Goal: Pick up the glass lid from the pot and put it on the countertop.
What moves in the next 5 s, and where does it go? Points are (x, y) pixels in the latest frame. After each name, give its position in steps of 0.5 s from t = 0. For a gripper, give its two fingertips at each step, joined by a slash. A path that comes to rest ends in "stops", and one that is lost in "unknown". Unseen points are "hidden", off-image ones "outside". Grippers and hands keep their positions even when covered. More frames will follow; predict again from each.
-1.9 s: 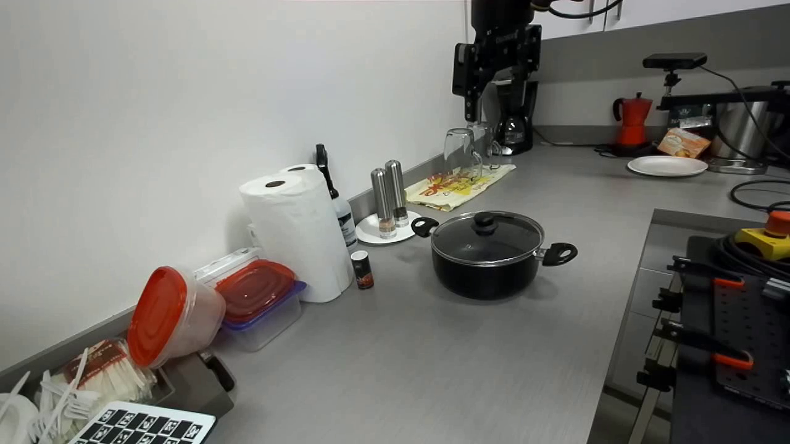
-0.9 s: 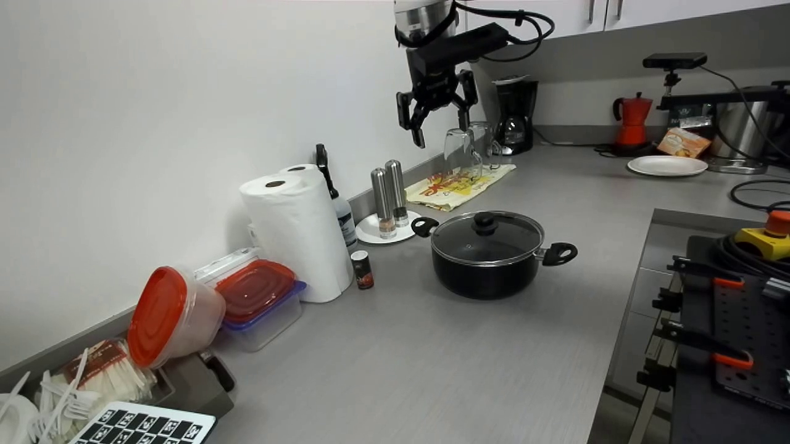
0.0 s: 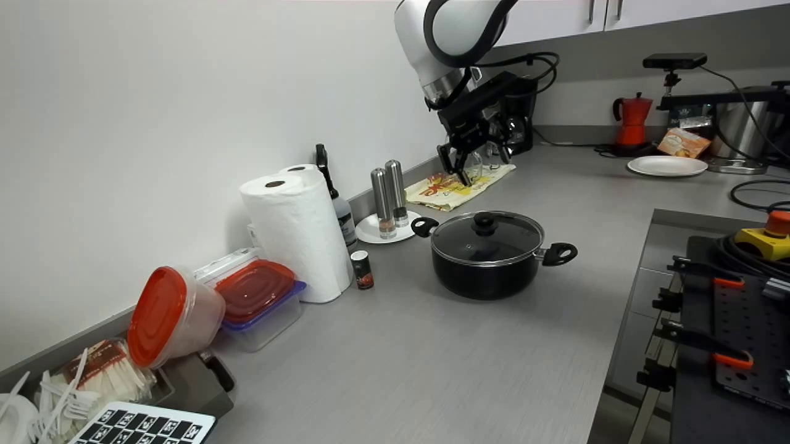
gripper: (506, 165)/(471, 186) (513, 182)/(478, 205) (504, 191)/(466, 207) (506, 197)/(469, 210) (493, 204)/(455, 216) (491, 205)/(454, 216) (498, 207)/(460, 219) (501, 211)/(464, 223) (500, 215)/(468, 225) (495, 219)/(475, 225) (487, 213)/(467, 219)

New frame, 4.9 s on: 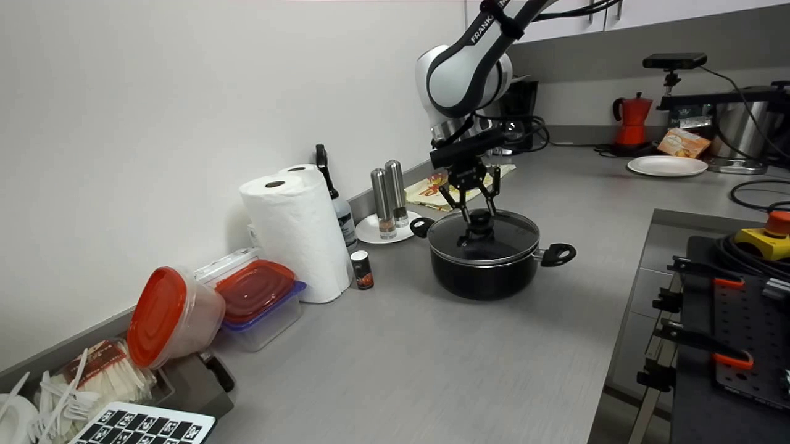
glass lid with black knob: (484, 234) (447, 232) (411, 237) (381, 287) (389, 326) (410, 365) (416, 381) (418, 377) (423, 378) stops
gripper: (492, 217)/(472, 223) (466, 198)/(445, 204) (422, 208)/(399, 217) (395, 253)/(371, 267) (398, 292)/(375, 308) (421, 332)/(401, 352) (424, 348)/(404, 369) (425, 343)/(405, 363) (429, 346)/(409, 365) stops

